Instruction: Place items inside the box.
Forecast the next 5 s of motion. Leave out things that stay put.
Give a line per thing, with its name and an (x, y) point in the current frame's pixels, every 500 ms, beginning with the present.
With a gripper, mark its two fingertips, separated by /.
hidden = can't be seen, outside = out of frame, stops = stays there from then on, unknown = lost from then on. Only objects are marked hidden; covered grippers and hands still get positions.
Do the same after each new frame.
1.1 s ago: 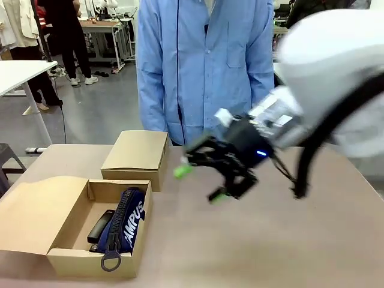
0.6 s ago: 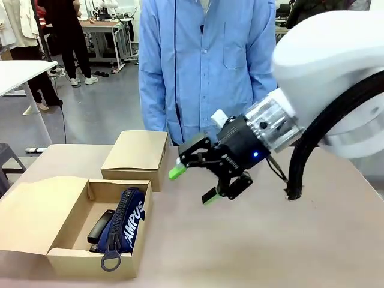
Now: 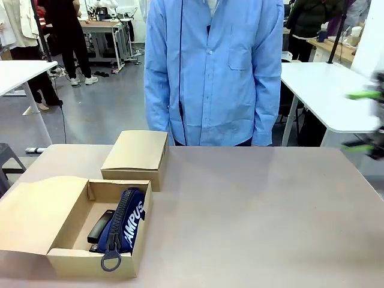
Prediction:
robot's left gripper: outside outside outside outside outside outside outside outside outside outside (3, 220)/(20, 197)
robot's right gripper: (335, 143)/(339, 97) (382, 197)/outside outside stops

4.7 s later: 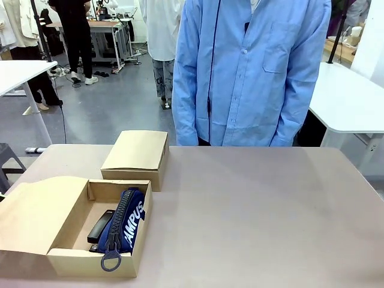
cardboard box with hinged lid: (77, 226) (78, 223) (84, 220) (92, 216) (106, 220) (110, 225) stops
navy zippered pencil case: (124, 224) (130, 224) stops
black stapler: (101, 230) (108, 231) (110, 231) (110, 231) (110, 231) (110, 231) (110, 231) hidden hidden hidden hidden
robot's left gripper: outside/(3, 196) (6, 219)/(28, 196) outside/(23, 186) (16, 213)/(53, 191) (46, 211)/(76, 192) (56, 203)/(81, 179) (100, 191)/(113, 164) (117, 207)/(130, 181) (116, 213)/(130, 187) (77, 195)/(95, 171) (23, 165)/(52, 171)

